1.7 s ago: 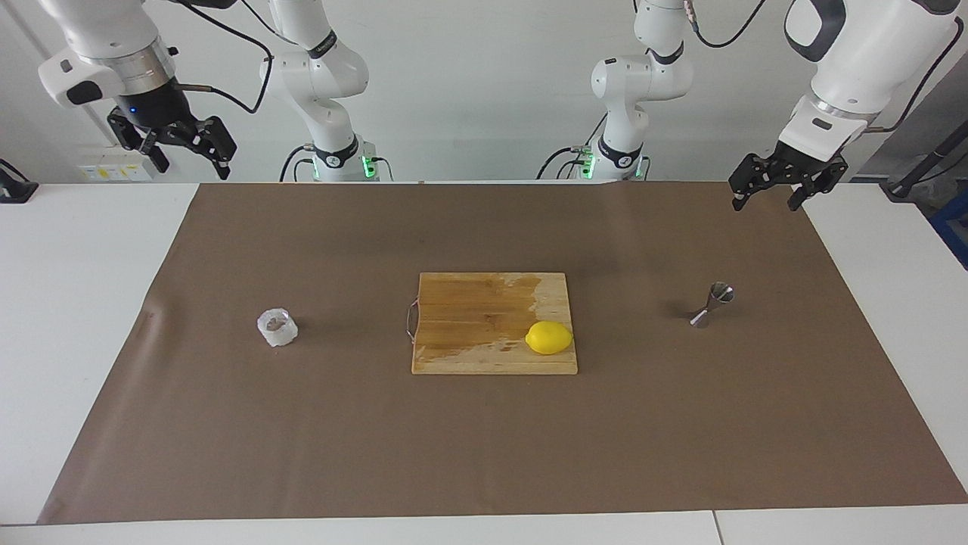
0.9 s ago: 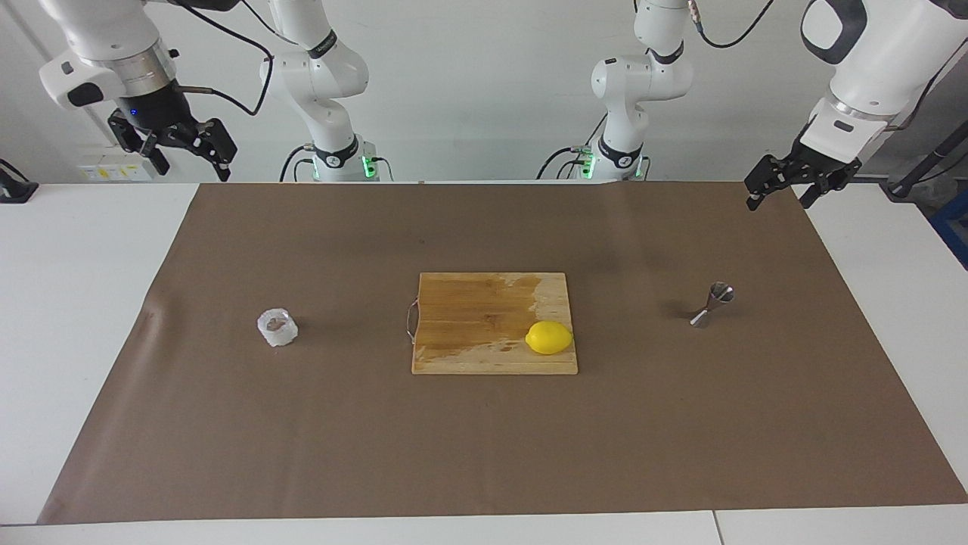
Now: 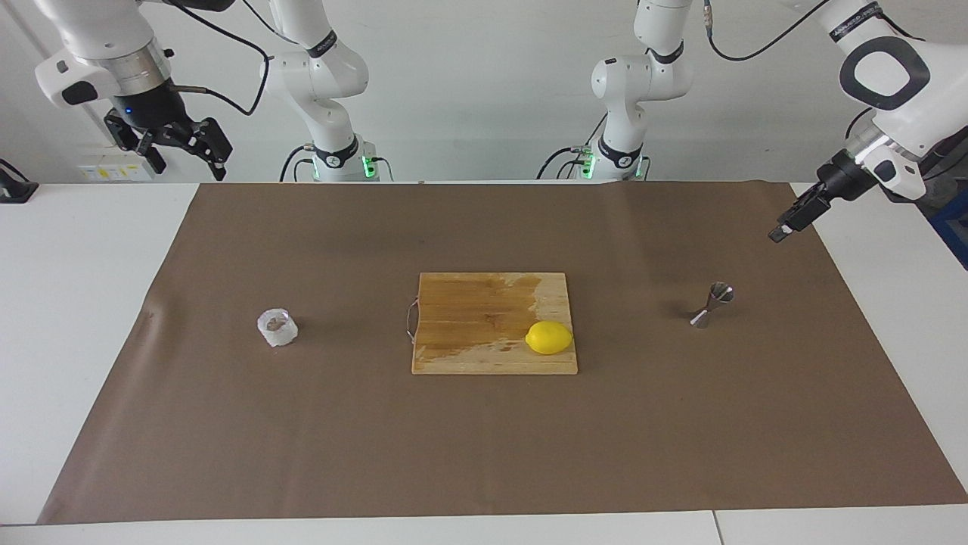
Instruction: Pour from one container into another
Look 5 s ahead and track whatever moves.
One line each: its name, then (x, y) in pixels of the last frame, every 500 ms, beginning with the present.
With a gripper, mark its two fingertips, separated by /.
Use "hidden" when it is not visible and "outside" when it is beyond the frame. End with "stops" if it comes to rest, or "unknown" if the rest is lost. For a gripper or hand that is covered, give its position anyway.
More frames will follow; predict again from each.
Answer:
robot's left gripper: (776, 236)/(785, 221) (781, 266)/(771, 244) (781, 281)/(761, 256) (768, 290)/(743, 264) (752, 296)/(724, 267) (735, 304)/(706, 274) (737, 310)/(706, 280) (732, 315)/(701, 285) (730, 316)/(697, 287) stops

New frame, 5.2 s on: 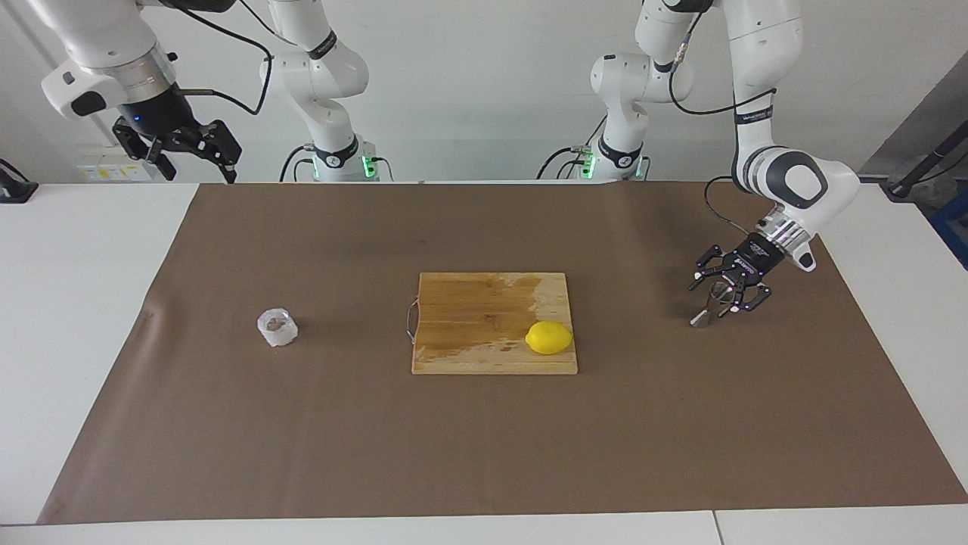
metal jigger: (712, 304) (712, 304) (708, 301) (709, 300) (691, 302) (666, 304) (623, 302) (581, 293) (528, 283) (517, 283) (507, 287)
robot's left gripper: (722, 316)/(694, 291) (717, 315)/(694, 294) (708, 310)/(699, 302) (706, 309)/(701, 305) (695, 315)/(691, 311) (660, 319)/(657, 315) (614, 317)/(611, 312) (570, 308)/(566, 304) (515, 296)/(511, 293) (504, 294)/(501, 290) (497, 304)/(493, 301)

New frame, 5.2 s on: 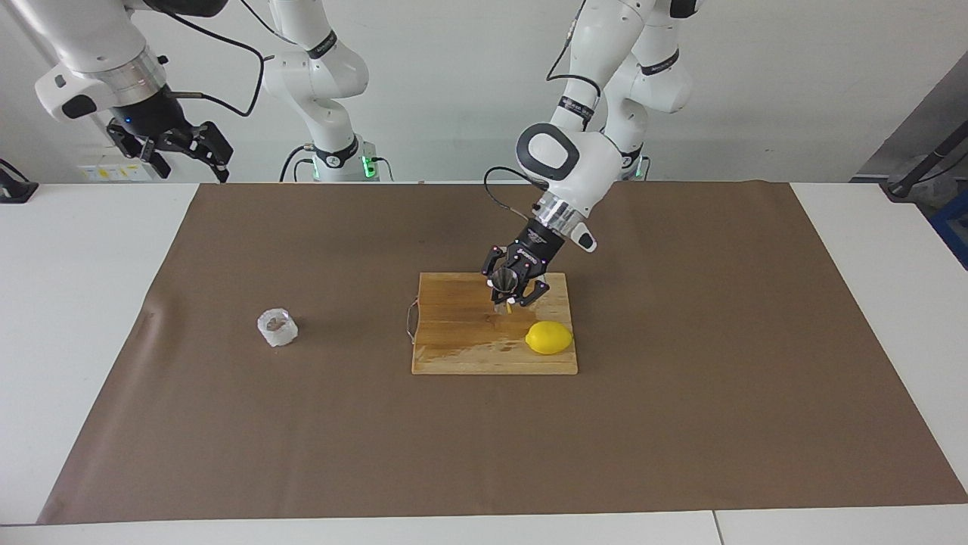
metal jigger: (504, 291) (502, 298) (500, 306) stops
robot's left gripper: (495, 308)/(492, 305) (494, 316)/(491, 313) (493, 325)/(489, 322) (492, 331)/(488, 328) (493, 332)/(489, 329) (493, 333)/(489, 331) (493, 334)/(488, 330) (498, 337)/(484, 327) (499, 338)/(482, 325) (503, 336)/(482, 321) (507, 329)/(482, 311)

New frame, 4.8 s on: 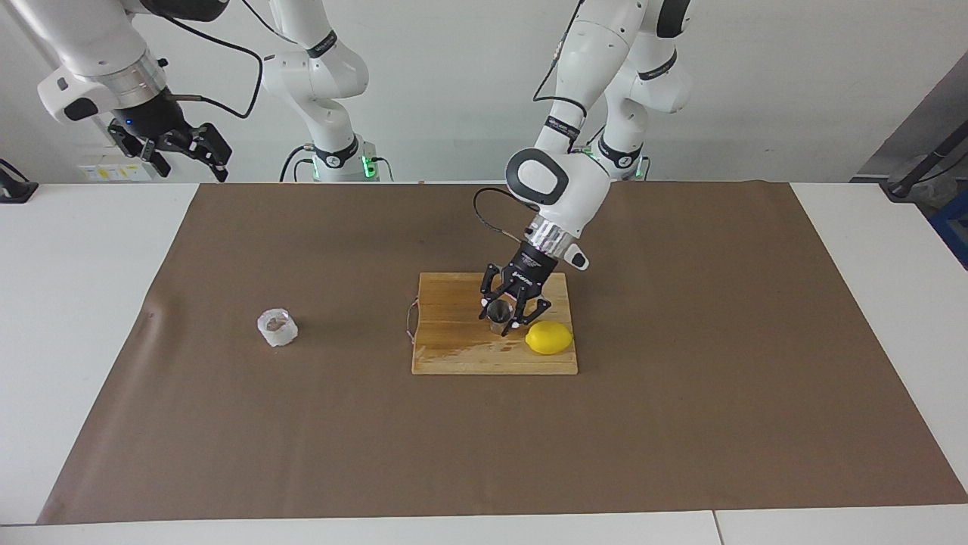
robot's left gripper: (506, 332)/(482, 315) (508, 318)/(482, 299) (526, 304)/(496, 286) (607, 317)/(571, 302) (664, 329)/(629, 319) (732, 339)/(700, 334) (747, 340)/(722, 337) (779, 338)/(766, 337) (832, 334)/(829, 333) (871, 329)/(880, 327) (836, 312)/(860, 310)
robot's right gripper: (167, 172)/(221, 177) (167, 173)/(221, 177) (166, 171)/(220, 176) (163, 176)/(218, 180) (140, 220)/(196, 222) (155, 279)/(205, 256) (202, 314)/(239, 277) (226, 328)/(253, 290) (240, 336)/(264, 298) (246, 341)/(269, 303) (248, 346)/(272, 308)

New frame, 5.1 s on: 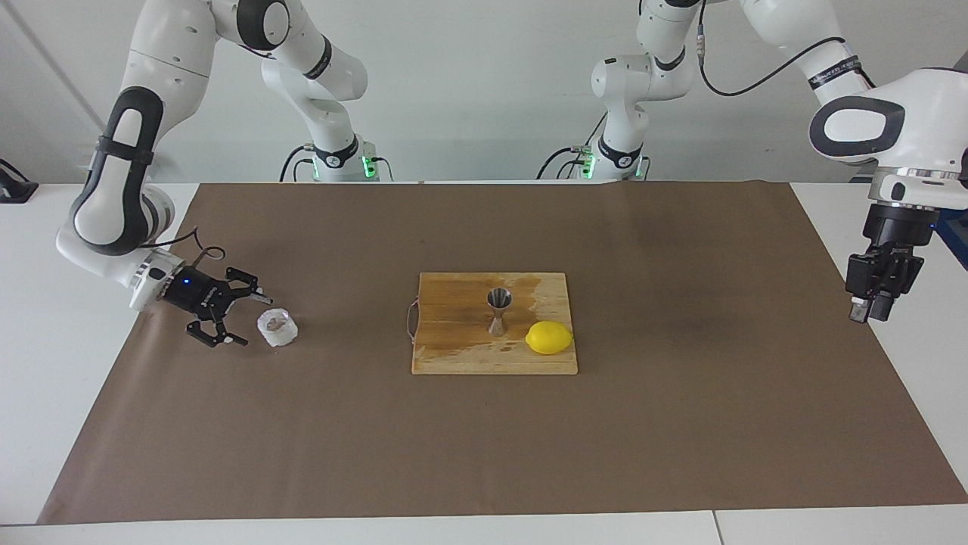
robot's left gripper: (826, 305)/(853, 304) (815, 273)/(847, 273) (771, 247)/(804, 246) (754, 210)/(793, 209) (743, 221)/(782, 219) stops
robot's right gripper: (248, 346)/(272, 309) (258, 350)/(280, 313) (256, 353)/(280, 316) (260, 353)/(282, 315) (258, 349)/(281, 309) (262, 347)/(284, 310) (263, 348)/(286, 311) (271, 348)/(292, 311) stops

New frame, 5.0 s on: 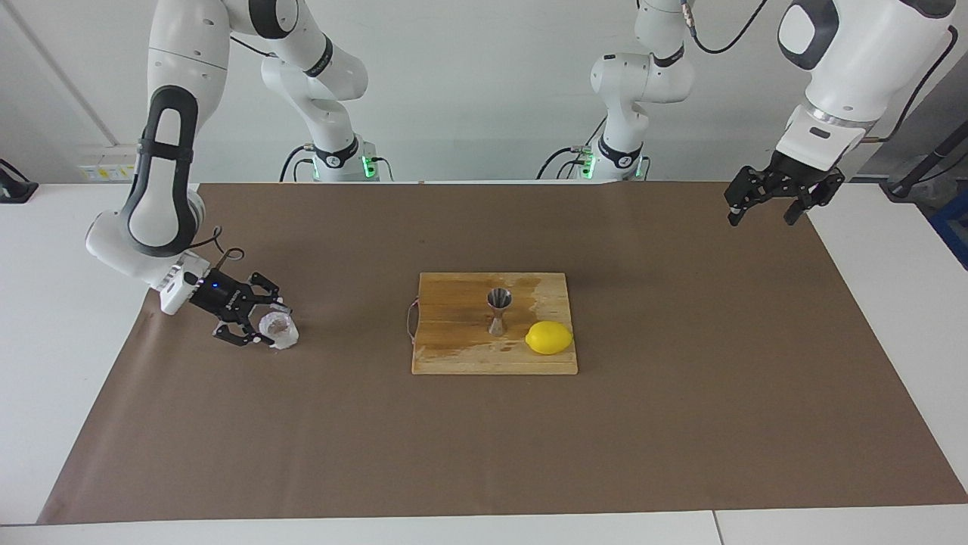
small clear glass: (278, 330) (277, 330) (283, 312) (304, 297) (357, 273) (400, 263) (435, 262) (455, 268) (460, 274) (469, 280) (473, 279)
robot's right gripper: (273, 343)/(290, 313) (275, 341)/(287, 322) (280, 325)/(293, 304) (304, 309)/(318, 287) (353, 286)/(365, 265) (400, 276)/(408, 255) (432, 273)/(439, 253) (455, 280)/(463, 260) (460, 289)/(469, 270) (470, 293)/(478, 274) (472, 291)/(479, 272)

